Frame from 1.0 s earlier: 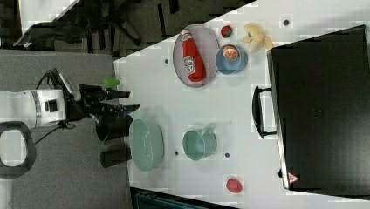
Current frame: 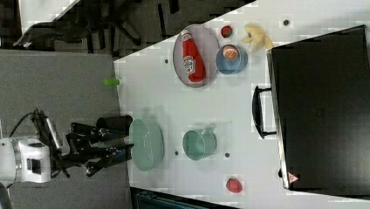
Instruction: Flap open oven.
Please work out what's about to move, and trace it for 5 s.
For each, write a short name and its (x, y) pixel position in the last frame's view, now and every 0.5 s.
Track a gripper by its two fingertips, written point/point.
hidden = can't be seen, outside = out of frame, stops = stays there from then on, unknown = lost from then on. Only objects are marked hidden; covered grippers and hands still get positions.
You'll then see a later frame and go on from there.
oven door with black handle: (273, 111) (273, 111) (273, 111) (273, 111) (273, 111) (273, 111) (269, 111) (265, 110) (260, 110) stops
black robot gripper: (127, 134)/(133, 146) (164, 134)/(169, 143) (202, 135)/(206, 141) (235, 134)/(240, 137) (252, 126)/(256, 128) (269, 118)/(273, 120) (263, 115)/(267, 117) (254, 113)/(257, 115) (245, 111)/(248, 112) (237, 109)/(240, 109) (226, 106)/(230, 106)

